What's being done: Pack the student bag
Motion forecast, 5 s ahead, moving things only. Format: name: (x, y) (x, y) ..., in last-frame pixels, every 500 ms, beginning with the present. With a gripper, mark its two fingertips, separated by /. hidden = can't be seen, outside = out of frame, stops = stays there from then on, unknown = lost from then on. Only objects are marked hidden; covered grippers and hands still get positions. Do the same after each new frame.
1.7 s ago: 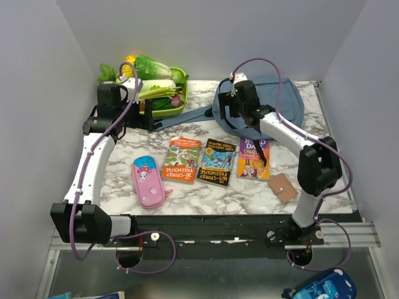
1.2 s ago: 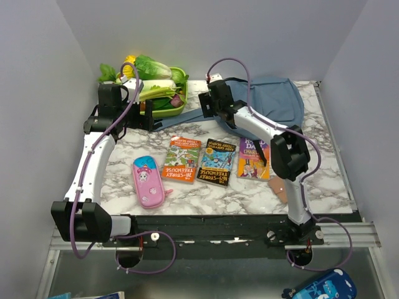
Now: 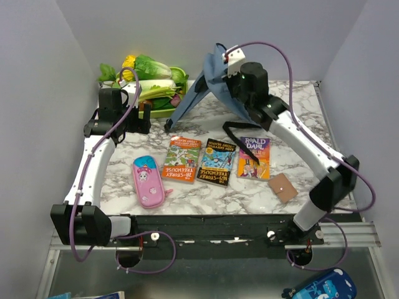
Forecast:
blue backpack: (226, 87) (203, 117) (209, 127) (216, 137) (218, 141) (216, 144) (206, 156) (203, 159) stops
robot's left gripper: (128, 121)/(150, 125) (126, 120)/(147, 124) (140, 121)/(160, 128) (163, 129)/(180, 138) (175, 133)/(178, 135) (181, 144)/(181, 144) (177, 162)/(181, 168) (184, 121)/(198, 136) (219, 130)/(233, 141) (225, 136)/(235, 144) (225, 139)/(232, 146)
robot's right gripper: (229, 79)/(229, 79) (205, 154)/(205, 154) (209, 186)/(218, 166) (233, 147)/(255, 143) (237, 156)/(257, 158) (242, 158)/(246, 158) (236, 156)/(241, 156) (234, 153)/(245, 152) (234, 162)/(243, 161) (237, 161)/(237, 161) (237, 160)/(237, 160)

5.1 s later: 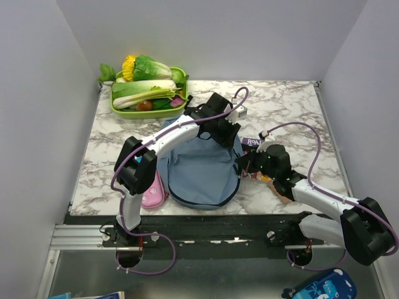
robot's left gripper: (226, 140)/(233, 146) (230, 146)/(230, 146) (225, 142)/(225, 142) (221, 148)/(221, 148) (222, 145)/(222, 145) (222, 145)/(222, 145) (219, 148)/(219, 148) (187, 141)/(187, 141) (173, 148)/(173, 148) (173, 130)/(179, 134) (195, 151)/(199, 156)
robot's right gripper: (236, 160)/(236, 160) (237, 160)/(237, 160) (238, 158)/(238, 158) (234, 153)/(246, 150) (226, 157)/(233, 154) (224, 158)/(229, 155) (229, 156)/(229, 156) (231, 156)/(231, 156) (229, 157)/(229, 157) (225, 159)/(235, 155) (224, 152)/(234, 147)

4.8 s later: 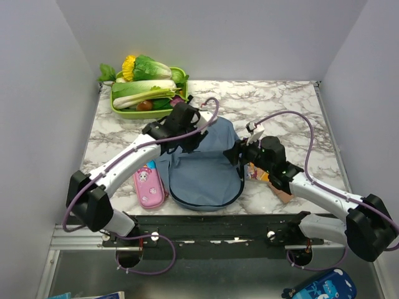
robot's left gripper: (192, 140)/(197, 146) (197, 149)/(201, 154) (195, 139)/(199, 144) (196, 138)/(201, 142) (197, 141)/(201, 146) (195, 155)/(199, 161) (194, 154)/(199, 162) (197, 153)/(198, 154) (196, 146)/(196, 146) (193, 143)/(193, 143) (190, 142)/(190, 142)
robot's right gripper: (224, 152)/(234, 147) (223, 152)/(233, 147) (213, 154)/(221, 148) (205, 162)/(210, 156) (208, 172)/(212, 166) (216, 161)/(224, 155) (219, 164)/(228, 158) (220, 167)/(229, 161) (220, 167)/(228, 162) (206, 165)/(216, 151) (198, 170)/(205, 154)

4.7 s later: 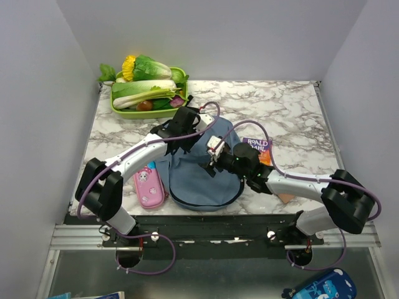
blue backpack: (202, 163) (202, 163) (202, 163) (202, 163) (202, 164) (202, 164) (202, 164) (202, 164) (204, 165) (207, 167) (208, 168)
robot's left gripper: (191, 143)/(191, 143) (195, 141)/(195, 141) (200, 155)/(200, 155) (199, 164)/(199, 164) (197, 157)/(197, 157) (198, 157)/(198, 157) (195, 150)/(195, 150) (191, 145)/(191, 145) (204, 159)/(205, 159) (205, 164)/(206, 168) (205, 157)/(206, 162)
robot's right gripper: (198, 164)/(207, 147) (200, 174)/(207, 160) (202, 178)/(208, 167) (203, 181)/(209, 170) (202, 182)/(209, 172) (202, 183)/(209, 173) (203, 183)/(209, 174) (205, 183)/(211, 175) (208, 185)/(214, 177) (213, 188)/(220, 181) (213, 189)/(219, 183)

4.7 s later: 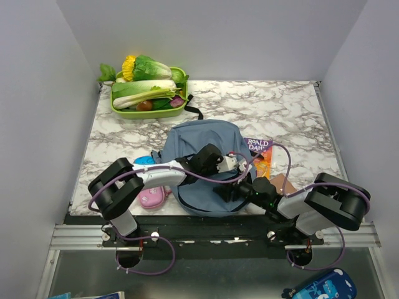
blue backpack: (208, 168) (208, 168) (208, 168) (206, 165) (204, 161) (202, 162) (201, 164) stops
brown wallet: (283, 188) (283, 188) (283, 188) (283, 188) (283, 188) (283, 188) (283, 188) (283, 188) (283, 188) (283, 188) (268, 176)
robot's left gripper: (207, 162)/(208, 166) (205, 156)/(205, 158) (199, 141)/(205, 159) (202, 149)/(202, 149) (201, 138)/(201, 138) (195, 141)/(195, 141) (193, 143)/(193, 143) stops
robot's right gripper: (213, 188)/(220, 182) (213, 189)/(220, 183) (213, 189)/(220, 182) (213, 188)/(220, 182) (214, 186)/(221, 180) (240, 142)/(258, 146) (271, 163)/(288, 175) (277, 179)/(290, 187) (276, 177)/(288, 185) (276, 178)/(286, 184) (280, 178)/(280, 178)

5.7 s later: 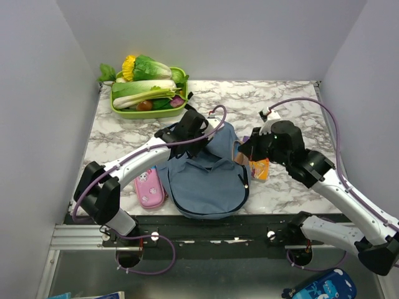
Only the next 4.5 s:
brown wallet: (241, 154) (211, 171) (204, 176) hidden hidden hidden (205, 160) hidden (208, 161) hidden
robot's left gripper: (201, 147)/(201, 147) (204, 150)/(204, 150) (205, 154)/(205, 154) (205, 155)/(205, 155) (205, 155)/(205, 155) (205, 155)/(205, 155) (205, 156)/(205, 156) (203, 155)/(203, 155) (194, 137)/(204, 151) (172, 128)/(183, 140)
robot's right gripper: (240, 148)/(240, 148) (209, 172)/(209, 172) (202, 178)/(202, 178) (204, 173)/(204, 173) (209, 157)/(209, 156) (206, 161)/(210, 152) (206, 170)/(207, 169) (204, 162)/(206, 160) (207, 155)/(213, 149) (199, 159)/(214, 149)

